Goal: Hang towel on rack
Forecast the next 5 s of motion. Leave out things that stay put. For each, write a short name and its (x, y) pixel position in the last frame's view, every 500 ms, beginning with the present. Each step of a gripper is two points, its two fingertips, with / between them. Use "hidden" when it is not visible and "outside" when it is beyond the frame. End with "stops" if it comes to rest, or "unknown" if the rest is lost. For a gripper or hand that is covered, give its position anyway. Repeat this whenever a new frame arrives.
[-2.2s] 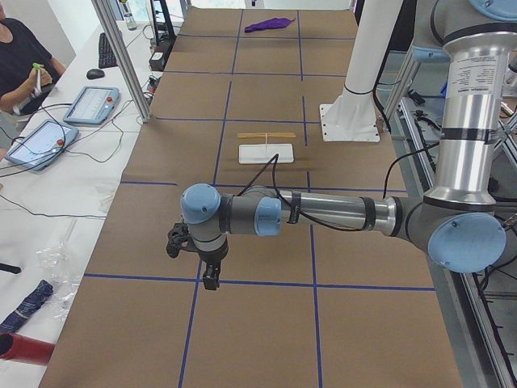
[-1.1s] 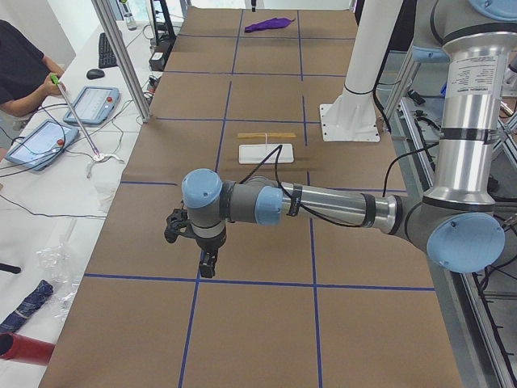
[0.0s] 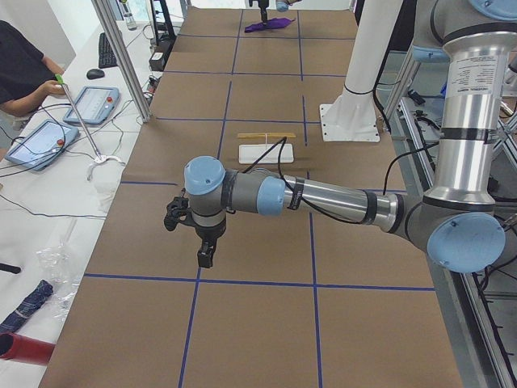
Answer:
purple towel: (270, 24) (270, 24) (264, 25) (256, 27) (245, 31) (231, 36) (217, 41) (222, 50) (234, 60) (240, 65) (241, 67)
robot's left gripper: (209, 264)/(218, 237) (209, 264)/(218, 236) (208, 263)/(217, 235) (208, 262)/(217, 235) (207, 260)/(216, 233) (188, 238)/(202, 214) (180, 196)/(191, 174) (189, 149)/(194, 126) (219, 110)/(215, 88) (235, 87)/(225, 67) (238, 81)/(227, 62)
robot's right gripper: (264, 28)/(262, 22) (266, 30)/(264, 25) (264, 30)/(263, 27) (254, 27)/(254, 26) (240, 22)/(240, 21) (219, 18)/(218, 17) (209, 29)/(208, 29) (222, 43)/(221, 43) (232, 50)/(231, 50) (238, 55)/(237, 55) (241, 52)/(240, 52)

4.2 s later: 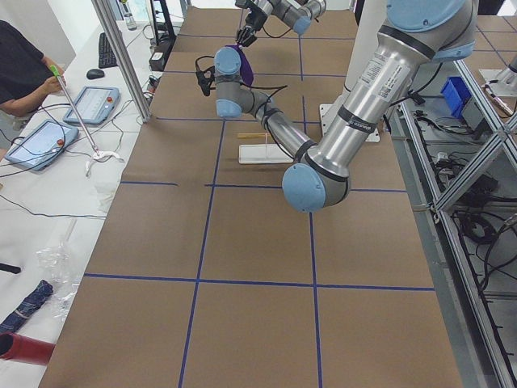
purple towel: (239, 65) (241, 66) (242, 68) (243, 70) (242, 75) (242, 79) (241, 85) (239, 92) (239, 97) (246, 84) (261, 92)
robot's left gripper: (228, 98)/(221, 77) (237, 83)/(226, 64) (238, 79)/(227, 60) (238, 76)/(229, 61) (234, 70)/(233, 68) (234, 69)/(233, 68) (233, 68)/(233, 67) (234, 64)/(234, 64) (233, 54)/(233, 53) (236, 49)/(236, 48) (252, 57)/(252, 56)
robot's right gripper: (235, 53)/(234, 53) (240, 54)/(239, 54) (242, 52)/(240, 51) (243, 50)/(241, 49) (243, 50)/(242, 50) (249, 52)/(243, 51) (260, 44)/(250, 43) (258, 25)/(251, 24) (251, 12)/(248, 8) (251, 5)/outside (257, 4)/outside

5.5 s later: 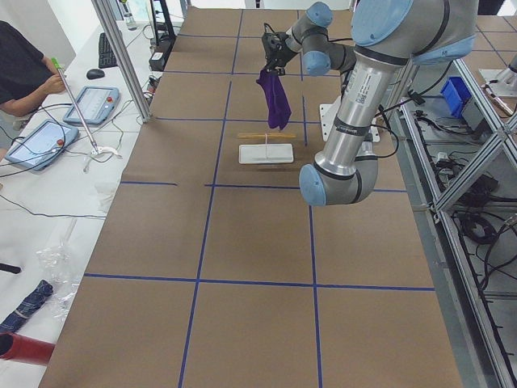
purple towel: (275, 99) (270, 120) (268, 129) (267, 136) (265, 143) stops
robot's left gripper: (264, 71)/(263, 71) (261, 103)/(261, 103) (260, 128)/(260, 127) (260, 145)/(260, 145) (257, 154)/(256, 152) (259, 163)/(254, 150) (232, 177)/(235, 162) (206, 218)/(218, 198) (202, 265)/(215, 240) (210, 288)/(222, 261) (213, 284)/(222, 256)

